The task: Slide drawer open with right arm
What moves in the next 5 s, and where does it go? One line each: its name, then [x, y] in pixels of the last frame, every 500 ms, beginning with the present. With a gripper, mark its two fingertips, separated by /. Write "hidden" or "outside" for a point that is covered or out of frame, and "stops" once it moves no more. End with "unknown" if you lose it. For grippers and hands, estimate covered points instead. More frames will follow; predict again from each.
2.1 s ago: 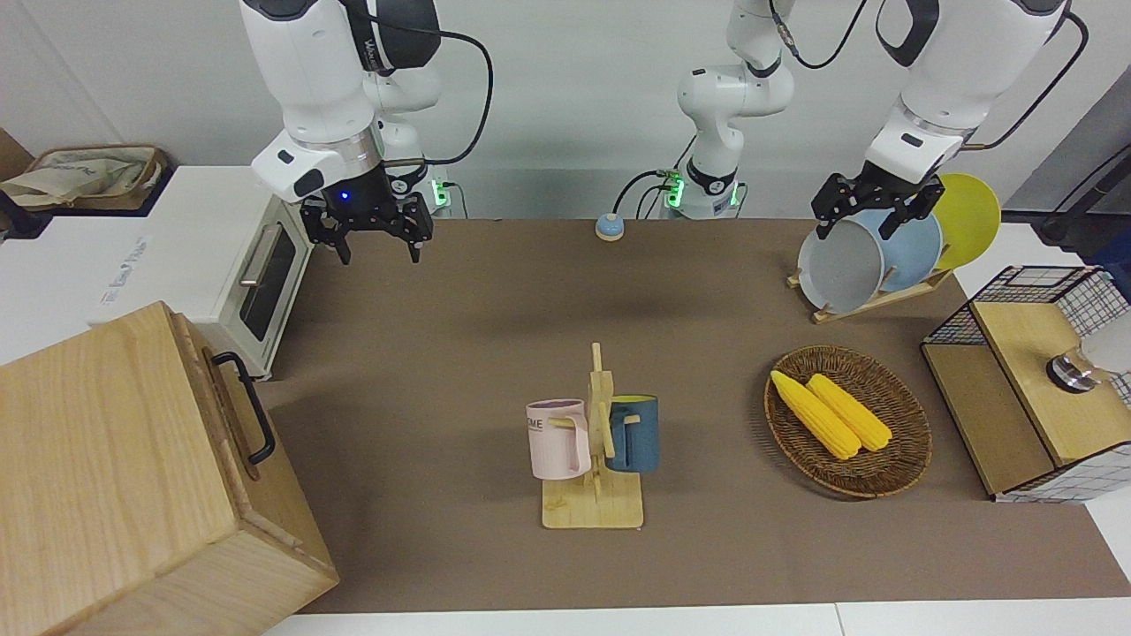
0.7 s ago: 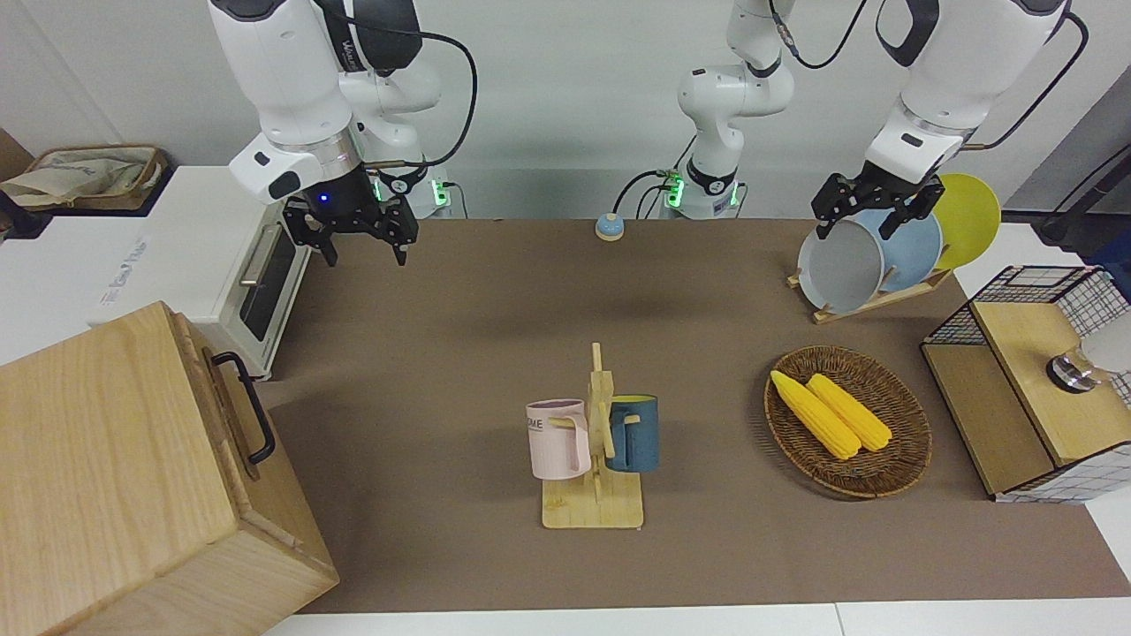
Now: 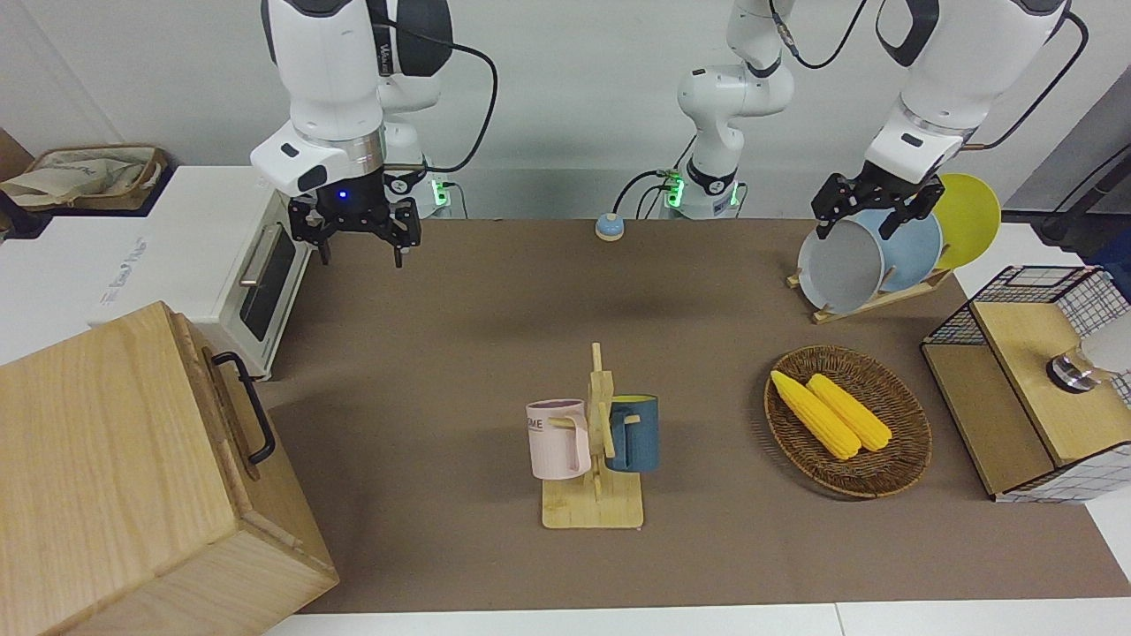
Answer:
left gripper: [325, 263]/[399, 267] [307, 260]/[385, 277] [292, 267]/[366, 291] [285, 280]/[346, 311] [286, 295]/[339, 325] [291, 317]/[336, 350] [276, 357]/[313, 390] [242, 378]/[279, 410] [223, 396]/[253, 419] [226, 412]/[235, 420] [226, 412]/[235, 420]

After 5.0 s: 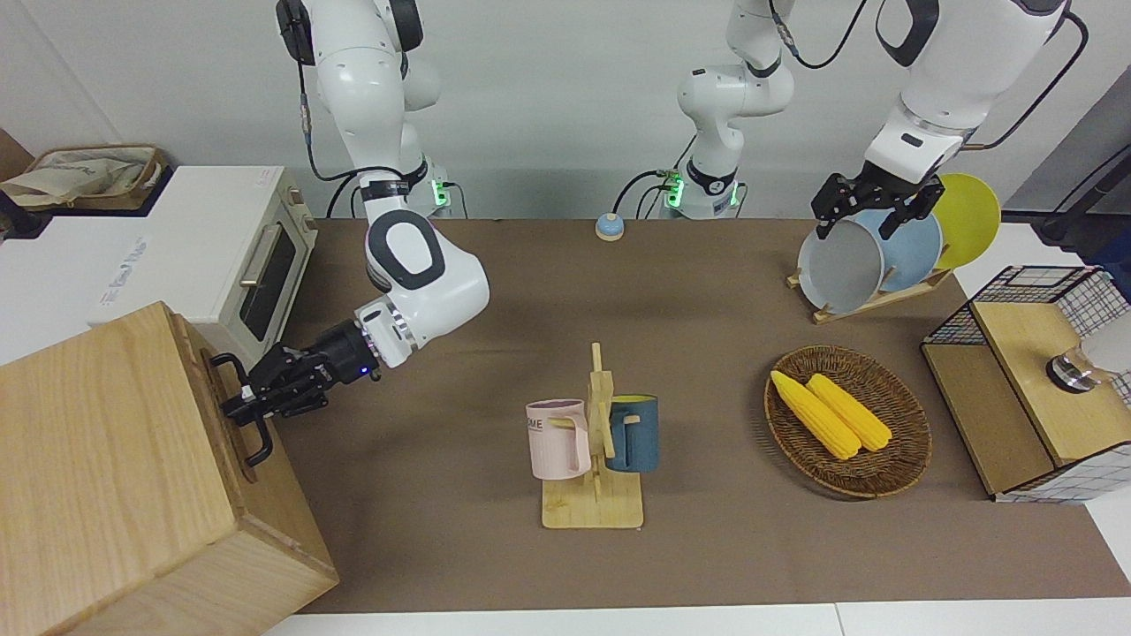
wooden drawer with black handle: [152, 459] [167, 453] [205, 435] [241, 418] [287, 397] [320, 383] stops
small green packet: hidden hidden [246, 401] [284, 381] [334, 358] [370, 342] stops
left gripper: [226, 412]/[235, 420] [258, 402]/[267, 410] [302, 383]/[311, 390] [340, 363]/[349, 372] [390, 339]/[399, 348] [426, 323]/[434, 331] [428, 317]/[441, 334] [436, 307]/[454, 338] [466, 294]/[482, 327] [483, 271]/[512, 301] [462, 249]/[511, 272]

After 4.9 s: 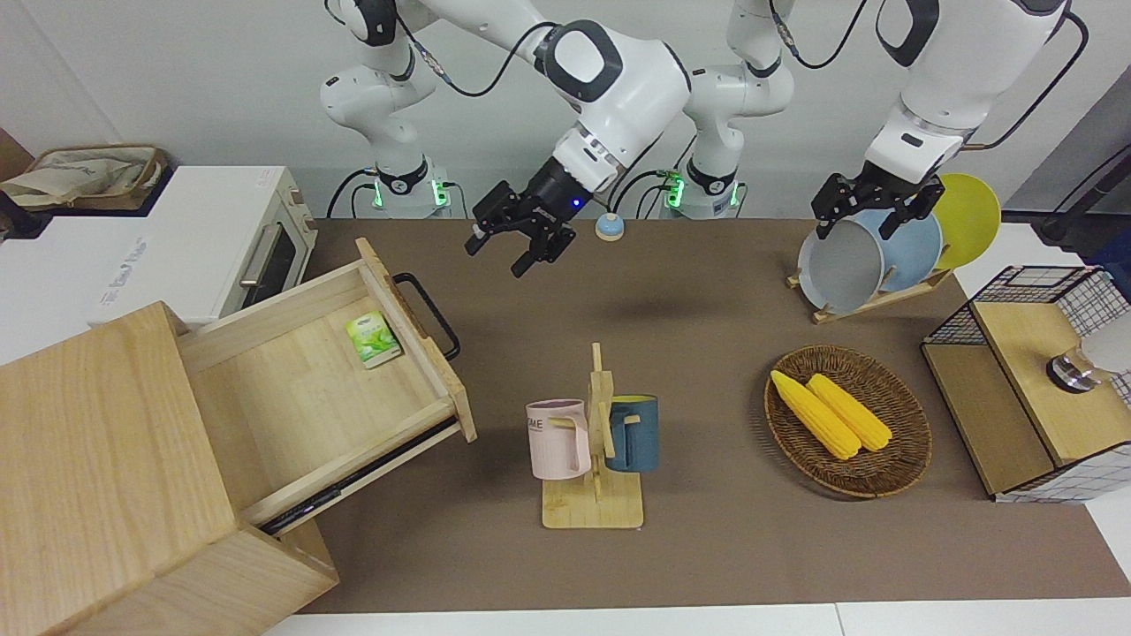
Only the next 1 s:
left gripper: [468, 251]/[516, 276] [418, 236]/[480, 250] [368, 221]/[444, 224]

